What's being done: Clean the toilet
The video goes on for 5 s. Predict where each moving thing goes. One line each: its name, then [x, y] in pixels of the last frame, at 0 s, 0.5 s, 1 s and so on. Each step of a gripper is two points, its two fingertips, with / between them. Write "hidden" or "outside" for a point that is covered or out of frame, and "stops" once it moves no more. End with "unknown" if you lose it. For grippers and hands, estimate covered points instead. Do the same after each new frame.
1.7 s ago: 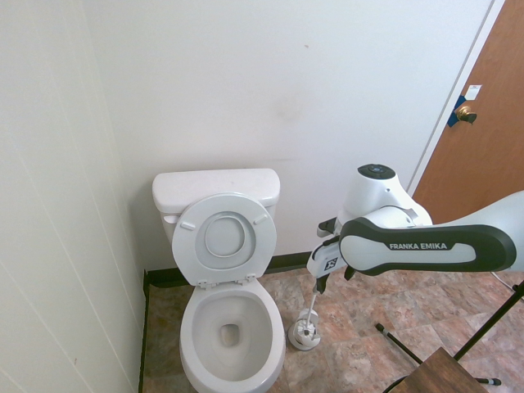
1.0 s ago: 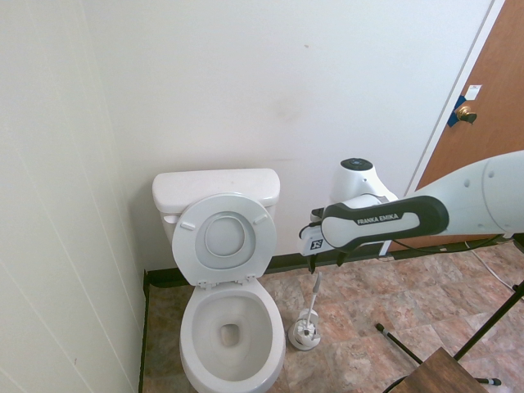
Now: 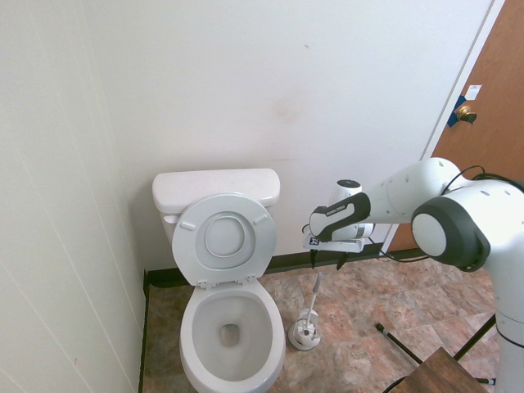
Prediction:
white toilet brush: [310, 310] [310, 310] [310, 310] [310, 310] [310, 310] [310, 310] [310, 310] [310, 310] [322, 300] [326, 282] [299, 275]
robot gripper: [314, 269]/[337, 270] [309, 277]/[332, 279] [305, 286]/[327, 288] [306, 286]/[326, 288] [308, 287]/[324, 288] [310, 287]/[320, 288] [313, 288]/[318, 289] [313, 291]/[319, 291] [326, 280]/[332, 279] [333, 262]/[340, 260] [307, 257]/[315, 254]

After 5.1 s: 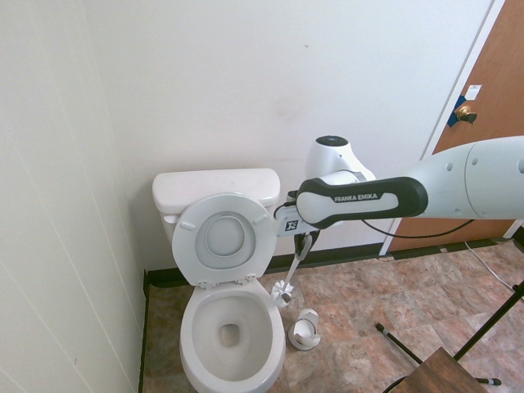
white toilet brush: [291, 274] [259, 292] [238, 300] [222, 308] [214, 317] [211, 330] [220, 341] [236, 337] [254, 329] [249, 319] [240, 311]
robot gripper: [299, 256]/[306, 254] [264, 277]/[271, 274] [239, 289]/[246, 287] [218, 299]/[225, 296] [206, 309]/[212, 306] [202, 326]/[208, 323] [214, 340]/[221, 337] [238, 338]/[245, 334] [264, 329]/[272, 325] [256, 314]/[264, 310] [243, 300]/[250, 297]

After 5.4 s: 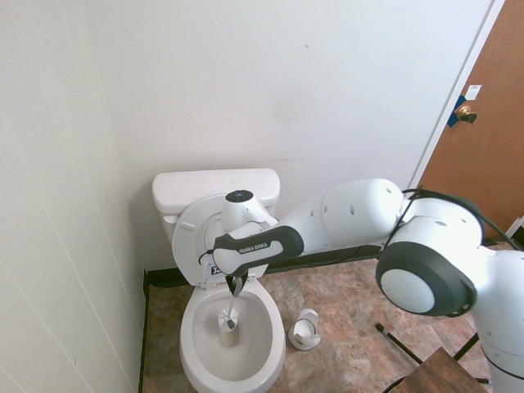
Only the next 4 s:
white toilet brush: [231, 307] [257, 279] [299, 269] [324, 283] [324, 300] [316, 308] [313, 310] stops
robot gripper: [232, 295]/[240, 292] [263, 266]/[271, 263] [306, 251]/[315, 248] [328, 263]/[336, 262] [326, 280]/[334, 279] [318, 288]/[325, 287] [315, 291]/[321, 292] stops

